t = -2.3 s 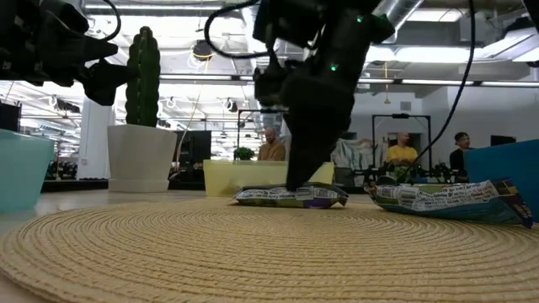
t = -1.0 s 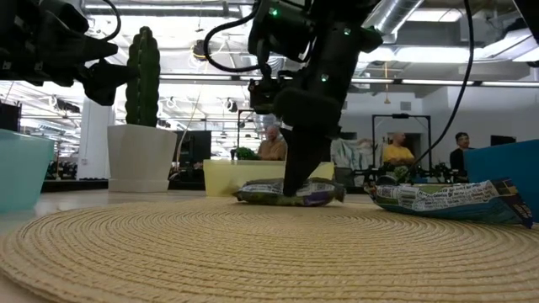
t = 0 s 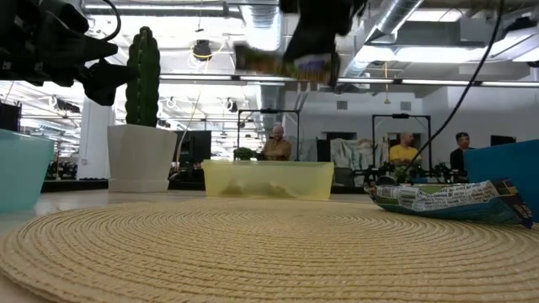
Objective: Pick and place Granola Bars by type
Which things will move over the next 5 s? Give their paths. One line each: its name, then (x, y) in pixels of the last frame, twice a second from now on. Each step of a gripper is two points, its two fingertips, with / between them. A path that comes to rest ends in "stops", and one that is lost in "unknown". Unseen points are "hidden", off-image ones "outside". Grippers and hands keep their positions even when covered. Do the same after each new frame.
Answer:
green and purple granola bar: (287, 64) (327, 6) hidden hidden hidden hidden hidden hidden hidden hidden hidden
robot's right gripper: (286, 70)/(286, 70) outside outside outside outside outside outside outside outside outside outside

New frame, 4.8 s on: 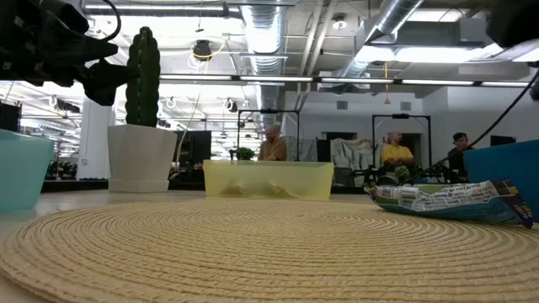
blue granola bar: (451, 202) (451, 202) (451, 202) (451, 202) (451, 202) (451, 202) (451, 202) (451, 202) (442, 201) (429, 193) (392, 164)
robot's right gripper: outside outside (413, 2)/(418, 27) (380, 61)/(388, 73) (368, 85)/(378, 92) (390, 147)/(399, 149) (398, 185)/(407, 183) (404, 193)/(418, 187) (404, 209)/(415, 205) (404, 207)/(406, 206) (367, 187)/(368, 187)

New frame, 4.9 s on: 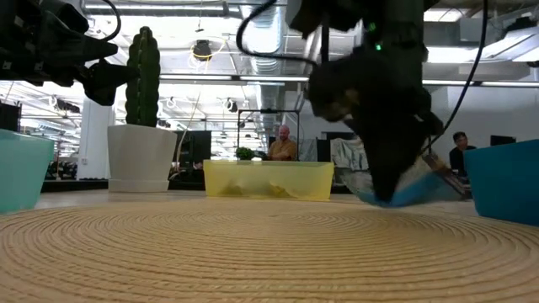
blue granola bar: (403, 183) (349, 91) (328, 29) hidden hidden hidden hidden hidden hidden hidden hidden
robot's right gripper: (379, 200)/(380, 200) (327, 112)/(327, 112) (310, 34)/(310, 35) outside outside outside outside outside outside outside outside

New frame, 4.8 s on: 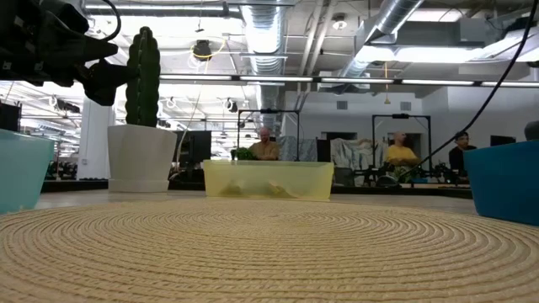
robot's right gripper: outside outside outside outside outside outside outside outside (434, 66)/(427, 71) stops

